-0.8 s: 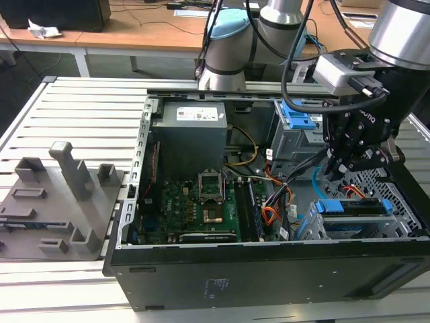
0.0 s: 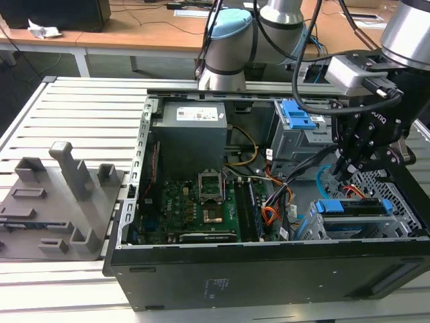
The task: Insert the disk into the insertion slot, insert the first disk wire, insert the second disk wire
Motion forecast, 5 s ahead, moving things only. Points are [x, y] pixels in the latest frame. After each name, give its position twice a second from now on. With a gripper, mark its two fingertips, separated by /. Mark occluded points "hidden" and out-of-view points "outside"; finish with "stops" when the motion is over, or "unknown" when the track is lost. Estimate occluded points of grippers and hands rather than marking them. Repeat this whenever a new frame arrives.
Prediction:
blue SATA cable: [323, 180] [327, 183] [330, 184] [332, 184] [335, 184] stops
gripper: [338, 173]/[341, 176] [346, 188]/[349, 191] [347, 190]/[349, 193] [346, 190]/[348, 194] [351, 191]/[353, 194] [352, 194]/[354, 197] [352, 194]/[354, 198] [352, 197]/[354, 200] [352, 199]/[353, 203] [350, 198]/[354, 205] [354, 192]/[359, 200]

